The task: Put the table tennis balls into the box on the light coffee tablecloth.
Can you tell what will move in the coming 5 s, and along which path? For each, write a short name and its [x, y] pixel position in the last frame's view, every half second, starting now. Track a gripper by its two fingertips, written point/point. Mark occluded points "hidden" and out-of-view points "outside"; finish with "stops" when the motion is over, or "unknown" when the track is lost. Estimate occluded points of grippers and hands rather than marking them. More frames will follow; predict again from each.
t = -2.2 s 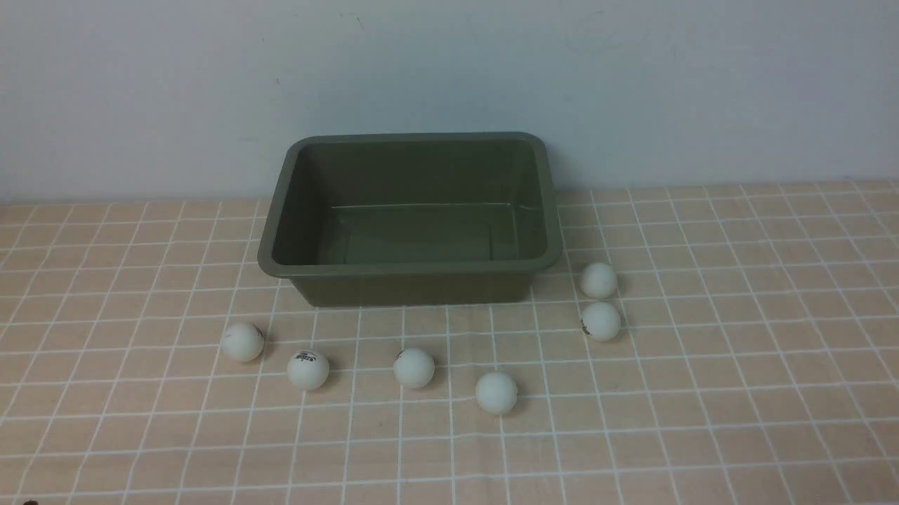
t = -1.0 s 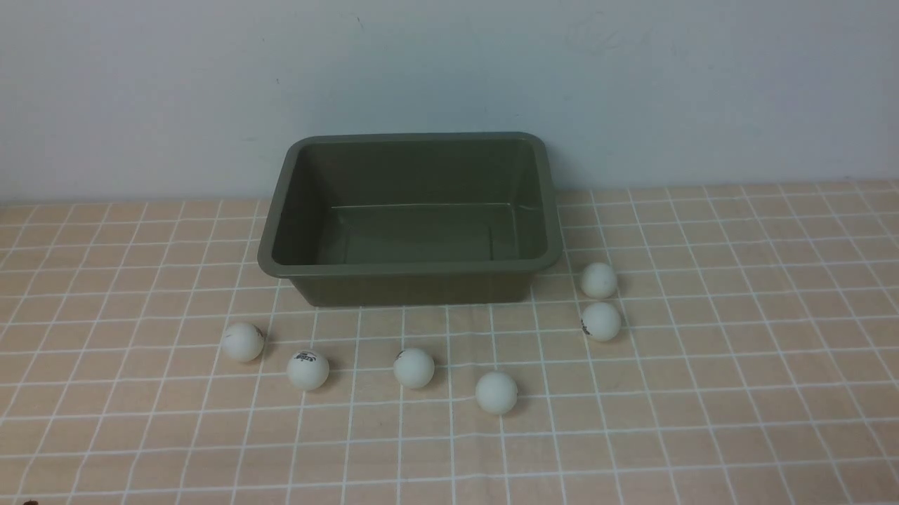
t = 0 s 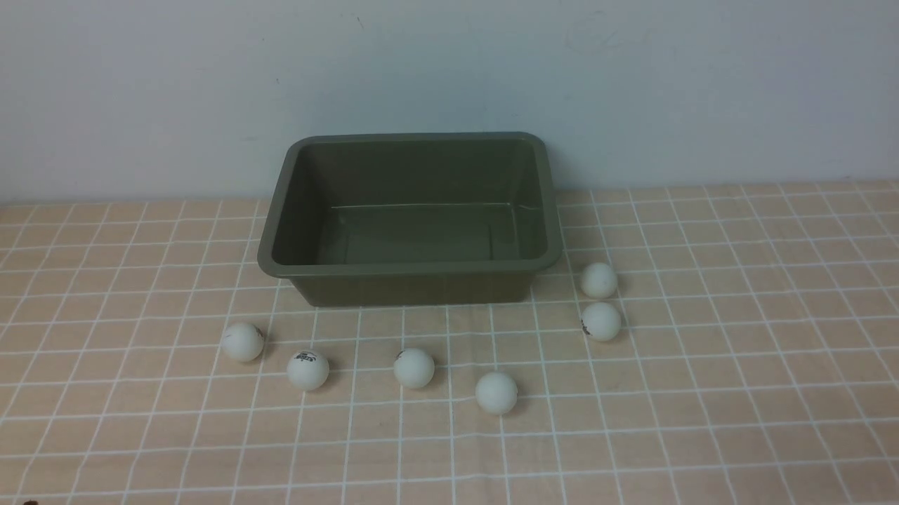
white table tennis ball: [243, 342] [243, 342] [243, 342] [243, 342] [243, 342] [243, 342] [243, 342] [243, 342] [243, 342] [242, 343] [216, 349]
robot's left gripper: outside outside outside [11, 490]/[52, 481] outside/[18, 425] [0, 349]/[62, 361] [85, 334]/[138, 356] [132, 294]/[169, 317] [193, 311]/[227, 325] [229, 323]/[261, 336] [229, 317]/[244, 324]
robot's right gripper: outside outside outside outside outside outside [873, 498]/outside [840, 489]/[897, 433] [840, 489]/[896, 433] stops

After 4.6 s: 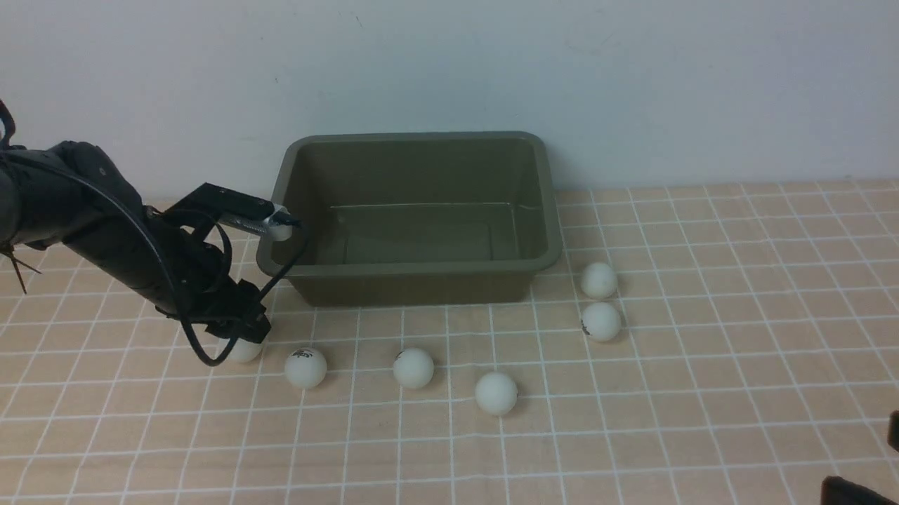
white table tennis ball: [242, 344] [210, 350] [177, 359] [153, 364] [139, 366] [135, 367] [151, 331] [249, 220] [336, 208] [373, 263] [392, 278]
robot's left gripper: [234, 319]/[265, 333] [230, 319]/[240, 324] [208, 296]/[241, 308] [104, 339]/[151, 349] [113, 346]/[162, 360] [111, 357]/[160, 370] [129, 351]/[166, 360] [254, 174]/[284, 175] [322, 193]/[350, 213] [206, 54]/[253, 64] [194, 197]/[218, 199]

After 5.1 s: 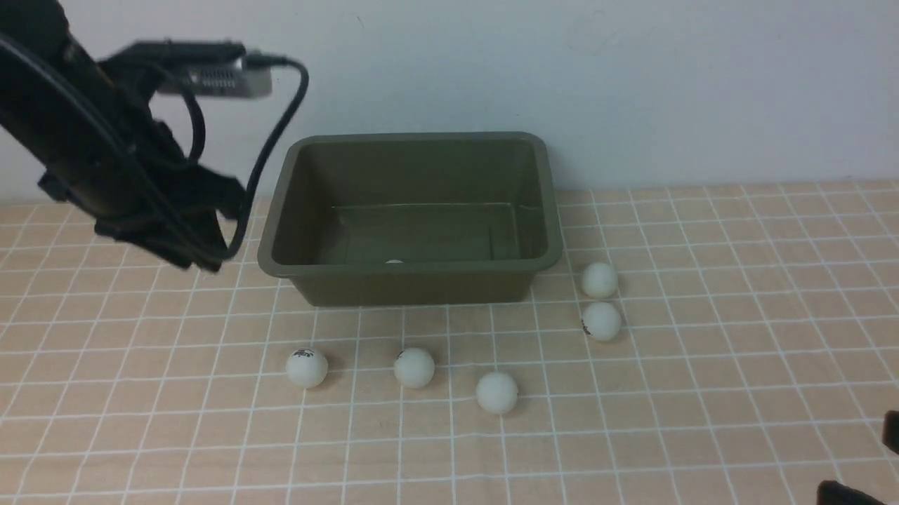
white table tennis ball: [395, 278] [382, 276] hidden hidden hidden [372, 276] [353, 277] hidden hidden hidden hidden
white table tennis ball: [308, 369] [308, 369] [304, 363] [300, 356] [348, 267] hidden [511, 275] hidden hidden [447, 275] hidden
robot's left gripper: [195, 257]/[218, 261] [272, 331]/[319, 348] [288, 347]/[335, 368] [296, 348]/[327, 363] [330, 260]/[363, 275] [365, 207]/[393, 225] [355, 165]/[390, 181] [353, 245]/[370, 250] [367, 379]/[385, 391] [393, 335]/[436, 364] [404, 364]/[434, 382]

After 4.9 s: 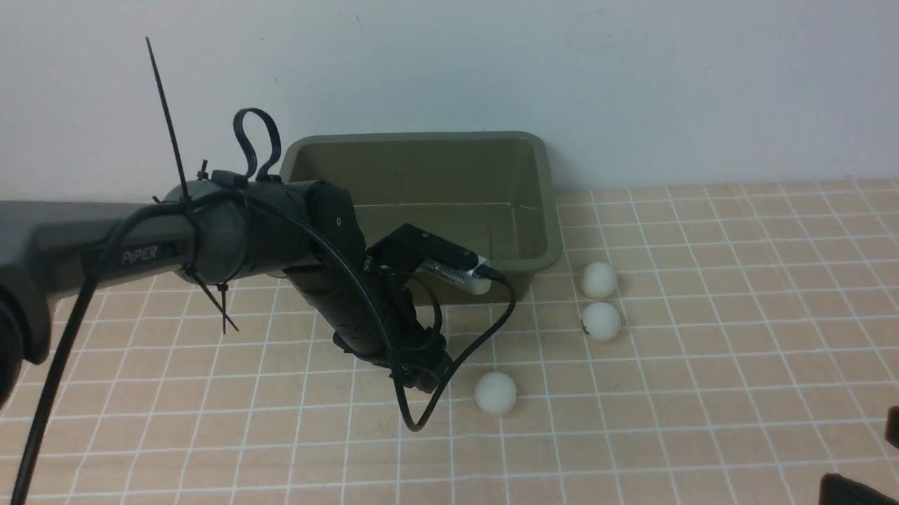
white table tennis ball: hidden hidden hidden [357, 276] [367, 276] stops
white table tennis ball: hidden [479, 227] [405, 222] [332, 217] [332, 243] [334, 261] hidden hidden hidden hidden hidden
robot's left gripper: [400, 359]/[438, 383] [458, 231]/[487, 250] [347, 182]/[386, 200] [264, 84]/[309, 108] [231, 113]/[278, 129] [166, 12]/[210, 30] outside [235, 3]/[255, 17] [254, 186]/[254, 186] [205, 176]/[205, 176] [152, 222]/[152, 222]
robot's right gripper: [837, 483]/[892, 428] [836, 487]/[890, 431] [830, 500]/[883, 443] [837, 483]/[892, 428] [813, 471]/[863, 409] [770, 375]/[812, 317] [753, 363]/[791, 303] stops

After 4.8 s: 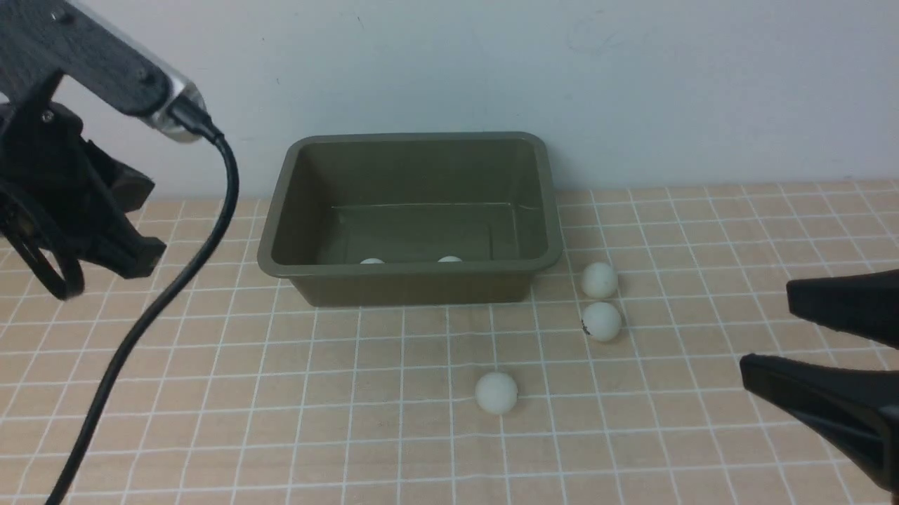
white table tennis ball: [449, 274] [449, 274] [449, 274] [449, 274] [449, 274] [449, 274] [449, 274] [449, 274] [434, 274] [415, 274] [396, 274]
robot's left gripper: [143, 191]/[143, 191] [158, 195]/[158, 195] [138, 221]/[191, 239] [113, 256]/[176, 280] [111, 252]/[175, 276] [111, 252]/[175, 276] [110, 252]/[174, 276] [107, 251]/[171, 276] [107, 252]/[171, 277] [106, 254]/[170, 279] [106, 260]/[169, 285]
robot's right gripper: [754, 362]/[792, 300] [760, 339]/[798, 275] [733, 320]/[763, 263] [704, 318]/[730, 265] [602, 332]/[626, 284] [504, 350]/[533, 313] [479, 401]/[507, 363] [483, 403]/[502, 376] [454, 215]/[474, 189] [461, 215]/[491, 180] [622, 57]/[674, 28]

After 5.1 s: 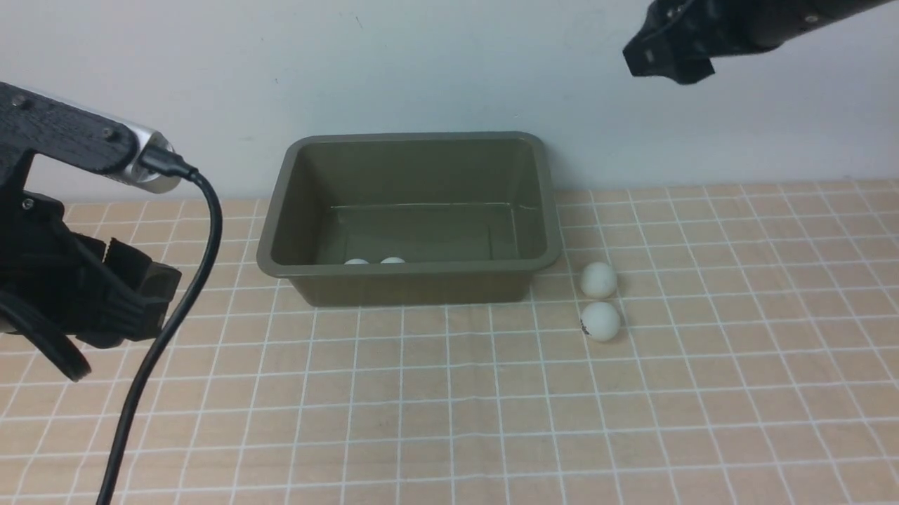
white table tennis ball: hidden hidden [435, 276] [441, 275] [449, 274] [462, 274] [454, 274] [444, 274] [438, 274] [433, 274] [430, 274]
white table tennis ball: [601, 321] hidden hidden hidden hidden hidden [507, 194] hidden hidden hidden [466, 275]
robot's left gripper: [106, 260]/[169, 285] [110, 261]/[173, 285] [120, 263]/[183, 285] [123, 267]/[185, 289] [122, 271]/[185, 293] [122, 271]/[185, 293] [123, 263]/[186, 285] [123, 264]/[186, 286] [123, 264]/[186, 286] [123, 264]/[186, 285] [127, 278]/[189, 299]
robot's right gripper: [634, 63]/[687, 35] [619, 265]/[668, 242] [584, 308]/[629, 289] [576, 326]/[620, 310] [589, 321]/[633, 305] [609, 314]/[640, 299] [559, 209]/[591, 189] [490, 203]/[518, 182] [512, 168]/[553, 133] [673, 118]/[715, 100] [619, 241]/[657, 227]

